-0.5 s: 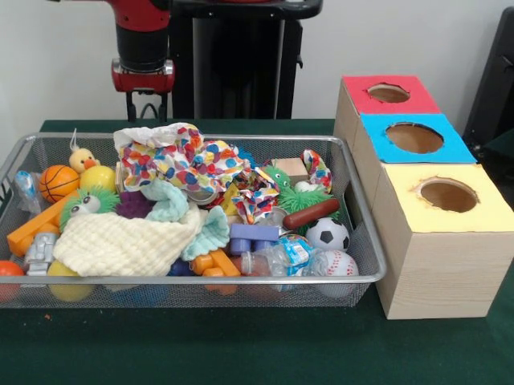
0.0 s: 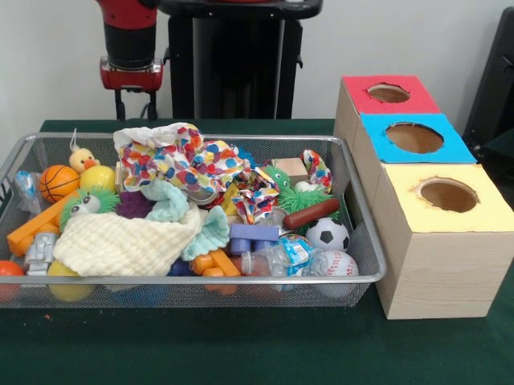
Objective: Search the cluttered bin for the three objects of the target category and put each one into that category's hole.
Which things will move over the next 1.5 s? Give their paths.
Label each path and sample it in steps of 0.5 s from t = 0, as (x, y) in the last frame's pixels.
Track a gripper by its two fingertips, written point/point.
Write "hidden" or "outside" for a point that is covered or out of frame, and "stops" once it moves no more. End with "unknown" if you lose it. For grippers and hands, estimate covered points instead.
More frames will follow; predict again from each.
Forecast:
gripper: (144, 120)/(121, 120) (125, 126)/(102, 125) (113, 150)/(90, 149) (108, 161)/(84, 161)

